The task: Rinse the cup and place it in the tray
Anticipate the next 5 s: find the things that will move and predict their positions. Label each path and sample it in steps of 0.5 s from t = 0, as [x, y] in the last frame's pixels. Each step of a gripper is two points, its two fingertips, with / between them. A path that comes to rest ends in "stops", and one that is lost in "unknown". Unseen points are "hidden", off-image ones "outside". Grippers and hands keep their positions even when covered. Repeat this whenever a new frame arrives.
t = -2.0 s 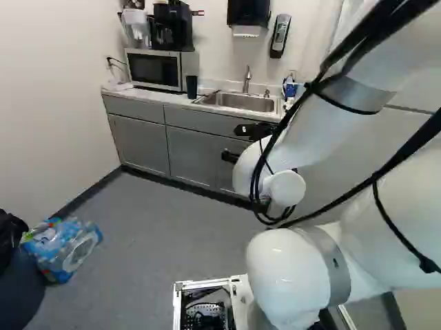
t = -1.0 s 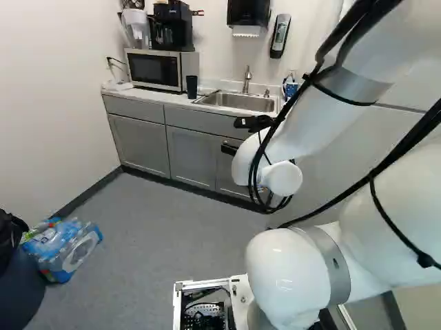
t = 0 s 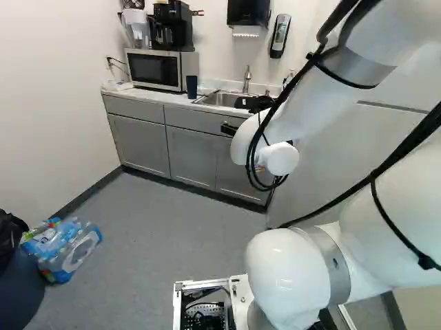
black robot gripper: [225, 123]/[261, 129] [225, 115]/[261, 121] [225, 108]/[261, 113] [225, 100]/[261, 105] [225, 92]/[261, 97] [225, 85]/[261, 89] [224, 78]/[261, 83] [224, 73]/[261, 77] [224, 68]/[261, 72] [224, 63]/[261, 66] [225, 57]/[262, 60]

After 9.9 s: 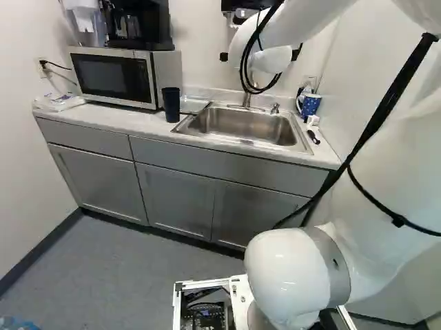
black robot gripper: [225, 56]/[262, 59] [224, 56]/[261, 59] [223, 57]/[259, 60] [223, 60]/[255, 63] [222, 62]/[253, 64] [222, 67]/[252, 69] [223, 73]/[251, 74] [224, 72]/[252, 74] [225, 68]/[252, 70] stops

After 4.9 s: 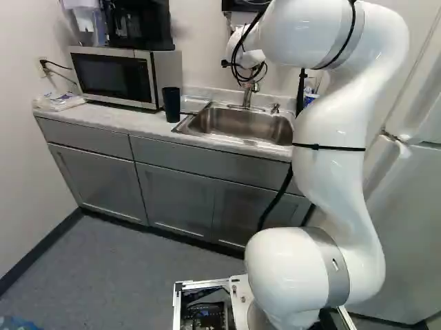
black robot gripper: [225, 65]/[252, 67] [228, 66]/[256, 68] [231, 67]/[260, 69] [235, 76]/[266, 78] [239, 87]/[272, 89] [244, 98]/[278, 100] [244, 97]/[277, 98] [243, 92]/[275, 94] [240, 84]/[271, 86] [236, 78]/[265, 80] [230, 74]/[258, 75]

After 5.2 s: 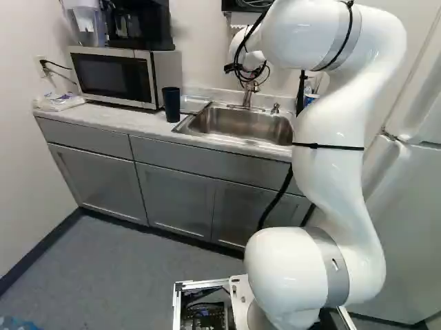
black robot gripper: [227, 72]/[254, 74] [225, 68]/[251, 70] [226, 67]/[252, 69] [230, 68]/[258, 70] [236, 75]/[265, 77] [241, 86]/[272, 88] [245, 99]/[278, 100] [243, 104]/[277, 102] [235, 104]/[269, 101] [227, 103]/[261, 101] [217, 102]/[252, 100]

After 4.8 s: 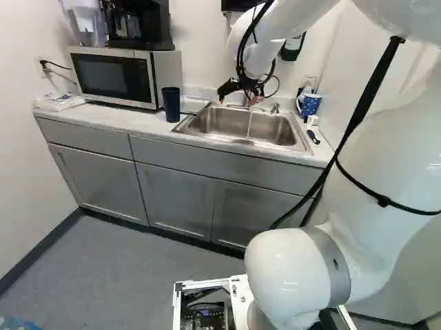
black robot gripper: [222, 102]/[256, 100] [211, 102]/[245, 100] [199, 102]/[234, 99] [188, 102]/[223, 98] [178, 104]/[214, 101] [173, 106]/[208, 104] [169, 106]/[203, 106] [165, 105]/[198, 107] [161, 105]/[193, 108] [158, 106]/[189, 109] [157, 107]/[187, 110]

